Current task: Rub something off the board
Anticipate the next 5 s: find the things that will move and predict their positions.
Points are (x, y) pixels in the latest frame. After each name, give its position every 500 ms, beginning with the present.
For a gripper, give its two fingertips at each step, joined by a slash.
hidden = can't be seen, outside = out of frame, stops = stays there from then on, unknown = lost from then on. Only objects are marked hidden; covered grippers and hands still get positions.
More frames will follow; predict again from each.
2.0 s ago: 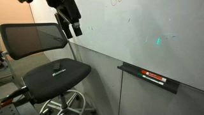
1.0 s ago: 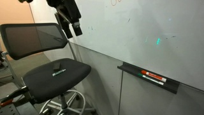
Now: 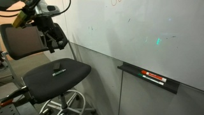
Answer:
dark whiteboard eraser: (57, 66) (57, 66) (57, 66) (57, 66) (57, 66) (57, 66) (57, 65) (58, 65) (60, 65) (61, 63) (67, 54)
gripper: (62, 49)/(53, 53) (61, 55)/(51, 58) (59, 59)/(50, 61) (54, 64)/(43, 65) (50, 65)/(38, 68) (53, 63)/(43, 67) (58, 64)/(48, 68) (62, 64)/(53, 68) (63, 66)/(58, 68) (64, 64)/(59, 66) (70, 54)/(66, 57)

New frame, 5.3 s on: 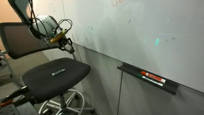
dark whiteboard eraser: (70, 49) (78, 41) (85, 37) (90, 34) (90, 32) (92, 33) (95, 34) (97, 35) (98, 33) (96, 31) (92, 29)
gripper: (73, 48)/(69, 52) (80, 39)/(77, 43) (87, 36)/(84, 40) (91, 31)/(89, 36) (91, 30)/(89, 35) (91, 26)/(89, 32) (93, 29)/(91, 35) (98, 32)/(96, 38) (99, 30)/(97, 36) (97, 28)/(95, 34) (92, 25)/(91, 30)

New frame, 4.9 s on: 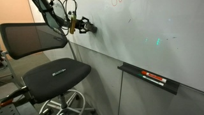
dark whiteboard eraser: (92, 28) (93, 31) (93, 35) (92, 40) (92, 39) (92, 37) (94, 35) (96, 33) (95, 32) (91, 32) (90, 32)
gripper: (93, 25)/(91, 31) (93, 25)/(91, 31) (94, 32)/(93, 38) (93, 38)/(91, 43) (92, 35)/(91, 41) (92, 34)/(91, 39) (94, 31)/(94, 37) (97, 29)/(97, 36) (96, 29)/(96, 35) (91, 28)/(91, 34) (90, 29)/(89, 35)

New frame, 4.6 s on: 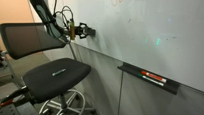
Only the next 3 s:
dark whiteboard eraser: (91, 32) (90, 33) (90, 39) (78, 50) (62, 62) (53, 66) (50, 65)
gripper: (91, 29)/(90, 34) (90, 29)/(89, 35) (92, 34)/(90, 40) (84, 52)/(80, 57) (65, 63)/(60, 67) (56, 63)/(50, 67) (51, 62)/(46, 65)

